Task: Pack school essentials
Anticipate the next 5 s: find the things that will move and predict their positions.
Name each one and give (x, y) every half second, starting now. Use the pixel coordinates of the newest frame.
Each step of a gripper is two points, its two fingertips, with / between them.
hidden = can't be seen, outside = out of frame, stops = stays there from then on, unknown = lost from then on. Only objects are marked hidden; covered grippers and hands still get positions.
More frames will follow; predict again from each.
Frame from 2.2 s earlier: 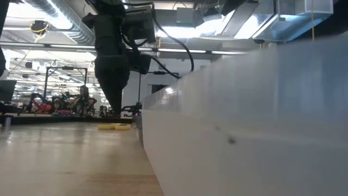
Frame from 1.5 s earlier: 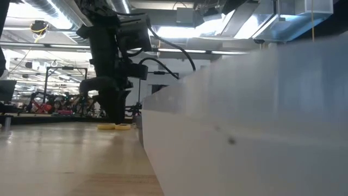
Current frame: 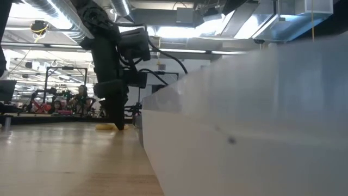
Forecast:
yellow-handled scissors: (119, 126) (119, 126) (119, 126) (119, 126) (119, 126) (119, 126) (117, 125) (117, 122) (121, 115) (126, 113) (128, 122)
robot's left gripper: (119, 132)/(119, 133) (119, 132)/(120, 133) (119, 132)/(118, 133) (118, 132)/(117, 133) (117, 133)/(117, 133) (118, 133)/(118, 133) (115, 126)/(114, 126) (114, 122)/(113, 123) (116, 103)/(115, 103) (116, 99)/(116, 98) (121, 116)/(121, 116)
robot's right gripper: (227, 10)/(224, 14) (227, 10)/(224, 14) (227, 10)/(224, 14) (227, 10)/(224, 14) (227, 10)/(224, 14) (228, 8)/(225, 12) outside stops

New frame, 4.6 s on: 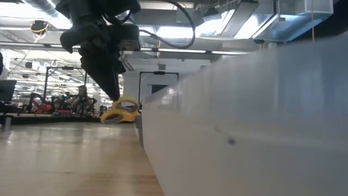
yellow-handled scissors: (127, 113) (129, 124) (129, 130) (129, 130) (129, 130) (131, 130) (131, 129) (138, 117) (156, 90) (174, 62) (195, 46)
robot's left gripper: (118, 101)/(117, 101) (121, 117)/(121, 117) (124, 117)/(123, 116) (129, 126)/(127, 126) (129, 137)/(127, 138) (127, 138)/(127, 138) (127, 135)/(127, 135) (125, 127)/(124, 127) (128, 112)/(128, 112) (147, 64)/(146, 63) outside
robot's right gripper: outside outside outside outside outside outside outside outside outside/(237, 1) outside outside

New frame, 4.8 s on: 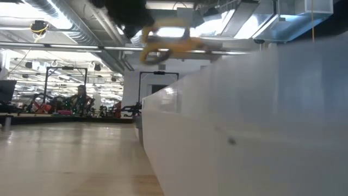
yellow-handled scissors: (185, 45) (209, 46) (232, 47) (245, 52) (223, 76) (223, 95) (222, 96) (221, 97) (220, 98) hidden hidden
translucent white plastic bin: (256, 128) (256, 128) (256, 128) (256, 128) (251, 132) (235, 146) (234, 147) (234, 148) (233, 148) (230, 148) (227, 148)
robot's left gripper: (155, 27)/(154, 24) outside outside outside (165, 41)/(162, 34) (159, 92)/(156, 89) (146, 99)/(141, 98) (147, 101)/(142, 100) (155, 104)/(143, 102) (152, 92)/(136, 87) (63, 66)/(54, 56)

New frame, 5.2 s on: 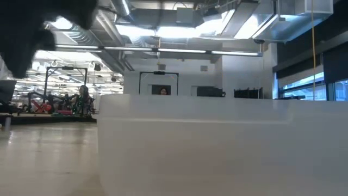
robot's left gripper: (14, 78)/(9, 73) outside outside outside outside outside outside outside outside outside outside

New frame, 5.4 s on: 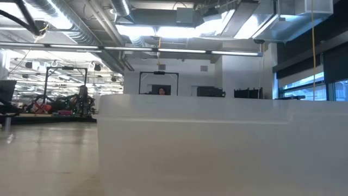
green and yellow crayon box: hidden hidden hidden hidden hidden hidden hidden hidden hidden (150, 14) (179, 15)
robot's left gripper: outside outside outside outside outside outside outside outside (60, 70)/(68, 50) (150, 41)/(150, 10) (188, 35)/outside

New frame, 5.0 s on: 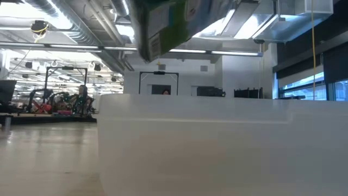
translucent white plastic bin: (226, 148) (226, 148) (226, 148) (224, 147) (219, 145) stops
green and yellow crayon box: (179, 15) (196, 48) (199, 50) (201, 56) (202, 71) (202, 80) (199, 111) stops
robot's left gripper: (188, 35)/outside (198, 77)/(199, 51) (200, 84)/(201, 56) (200, 85)/(202, 59) (199, 106)/(201, 81) (198, 107)/(201, 81) (204, 90)/(212, 52) (176, 38)/(179, 1) (116, 48)/(125, 30) (58, 53)/(73, 47) (34, 66)/(46, 64)

